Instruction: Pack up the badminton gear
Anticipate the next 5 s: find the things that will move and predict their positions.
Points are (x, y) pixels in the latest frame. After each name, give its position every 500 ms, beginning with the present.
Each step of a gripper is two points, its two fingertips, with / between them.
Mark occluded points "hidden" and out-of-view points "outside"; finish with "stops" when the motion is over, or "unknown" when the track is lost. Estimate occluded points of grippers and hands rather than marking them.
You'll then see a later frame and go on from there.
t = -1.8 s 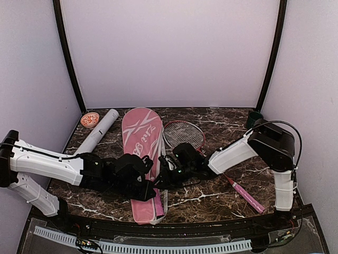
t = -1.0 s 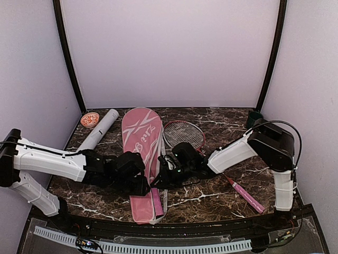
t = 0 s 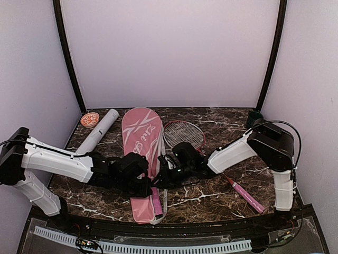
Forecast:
pink racket bag: (144, 160) (145, 159) (149, 156) (152, 152) (152, 156) (151, 159) stops
pink-handled racket: (149, 164) (149, 163) (153, 160) (156, 155) hidden hidden hidden hidden hidden hidden hidden
robot's left gripper: (151, 193)/(152, 193) (154, 191)/(154, 191) (157, 188)/(157, 188) (158, 184)/(158, 183) (157, 185)/(157, 185) (155, 187)/(155, 187) stops
robot's right gripper: (152, 185)/(155, 186) (152, 183)/(155, 184) (154, 181)/(158, 182) (155, 174)/(157, 176) (151, 177)/(153, 179) (149, 177)/(155, 182) (155, 182)/(158, 182) (150, 192)/(151, 192) (160, 176)/(163, 176) (206, 164)/(212, 162) (216, 168)/(221, 165)

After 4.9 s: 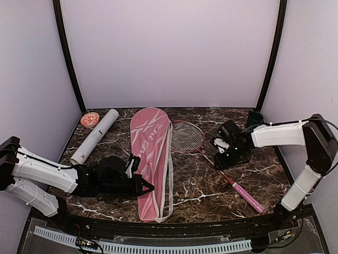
red racket with pink grip: (213, 165) (213, 165) (218, 158) (215, 173) (215, 188) (200, 183) (185, 177) (172, 169) (180, 175) (176, 177) (174, 177)
robot's left gripper: (153, 188)/(154, 188) (153, 188)/(154, 188) (153, 185)/(153, 185) (151, 179)/(151, 179) (149, 176)/(149, 176) (151, 176)/(151, 176) (156, 181)/(156, 181) (161, 186)/(162, 186) (177, 185)/(177, 185) (161, 188)/(167, 189) (142, 137)/(154, 136)
robot's right gripper: (216, 167)/(222, 165) (216, 169)/(219, 168) (222, 156)/(223, 156) (218, 177)/(218, 176) (217, 191)/(218, 190) (201, 183)/(201, 183) (184, 179)/(185, 179) (167, 168)/(168, 168) (185, 177)/(186, 177) (176, 183)/(176, 182) (173, 182)/(173, 182)

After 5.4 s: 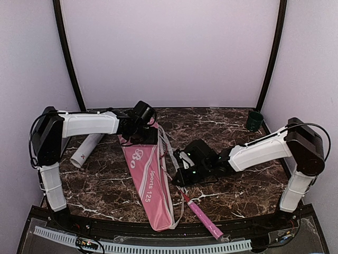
pink racket bag: (149, 166) (150, 166) (151, 166) (157, 167) (160, 167) (160, 167) (160, 166) (160, 166) (160, 165) (160, 163) (157, 159)
red racket with pink grip: (174, 177) (173, 177) (173, 177) (174, 177) (176, 171) (171, 168) (170, 166) (170, 166) (168, 165) (168, 161) (164, 159)
robot's left gripper: (145, 140)/(158, 140) (150, 146)/(158, 146) (156, 145)/(156, 145) (166, 144)/(167, 144) (171, 144)/(172, 144) (172, 142)/(172, 142) (169, 139)/(170, 139) (170, 139)/(170, 139) (170, 138)/(170, 138) (170, 137)/(170, 137) (168, 136)/(172, 136)
robot's right gripper: (173, 182)/(173, 182) (172, 183)/(173, 183) (172, 183)/(173, 183) (175, 181)/(176, 181) (178, 171)/(179, 171) (171, 162)/(173, 162) (176, 161)/(183, 161) (183, 202)/(189, 201) (181, 204)/(184, 204) (181, 195)/(184, 195) (174, 192)/(177, 192)

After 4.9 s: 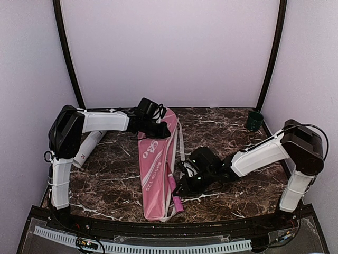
pink racket bag: (157, 160) (153, 156) (153, 156) (153, 156) (152, 156) (151, 155) (152, 156) (154, 158) stops
red racket with pink grip: (165, 159) (160, 156) (160, 156) (160, 156) (158, 156) (155, 156) hidden hidden hidden hidden hidden
robot's left gripper: (169, 136)/(171, 136) (150, 136)/(160, 137) (146, 183)/(156, 185) (153, 188)/(162, 189) (158, 190)/(159, 190) (162, 185)/(163, 186) (165, 187)/(165, 187) (164, 190)/(164, 190) (165, 190)/(166, 191) (166, 193)/(166, 193) (164, 194)/(165, 194)
robot's right gripper: (174, 193)/(178, 193) (171, 189)/(174, 190) (170, 189)/(173, 189) (169, 188)/(172, 188) (167, 187)/(171, 188) (161, 187)/(164, 188) (159, 188)/(162, 190) (164, 190)/(169, 192) (173, 200)/(173, 200) (169, 206)/(170, 206) (164, 207)/(164, 207)

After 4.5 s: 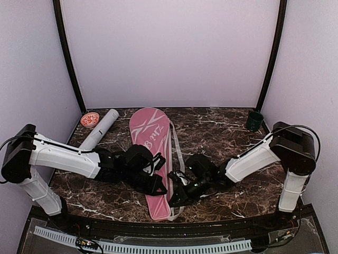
pink racket bag: (153, 159) (153, 159) (152, 159) (151, 160) (148, 164) stops
robot's left gripper: (166, 193)/(166, 193) (164, 194)/(165, 194) (164, 193)/(164, 193) (161, 197)/(161, 197) (149, 206)/(149, 206) (137, 155)/(146, 155) (128, 136)/(139, 135) (129, 137)/(139, 136) (130, 137)/(140, 136) (130, 136)/(141, 135) (145, 127)/(154, 126)
robot's right gripper: (169, 206)/(170, 206) (164, 207)/(164, 208) (162, 206)/(164, 207) (171, 183)/(174, 183) (182, 143)/(185, 144) (177, 122)/(181, 123) (171, 122)/(176, 123) (169, 122)/(173, 123) (168, 122)/(171, 123) (170, 124)/(170, 124) (171, 125)/(171, 125)

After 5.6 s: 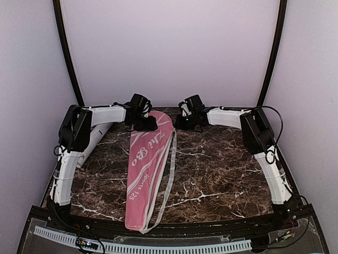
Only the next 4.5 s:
robot's left gripper: (147, 129)/(156, 128) (148, 129)/(156, 128) (148, 129)/(156, 128) (148, 128)/(157, 128) (162, 134)/(171, 135) (167, 134)/(172, 136) (166, 133)/(170, 134) stops
robot's right gripper: (175, 126)/(175, 126) (176, 130)/(176, 130) (174, 140)/(174, 140) (173, 146)/(173, 147) (174, 146)/(174, 146) (174, 147)/(174, 147) (175, 152)/(175, 152) (175, 148)/(177, 149) (171, 142)/(175, 142) (171, 145)/(175, 144)

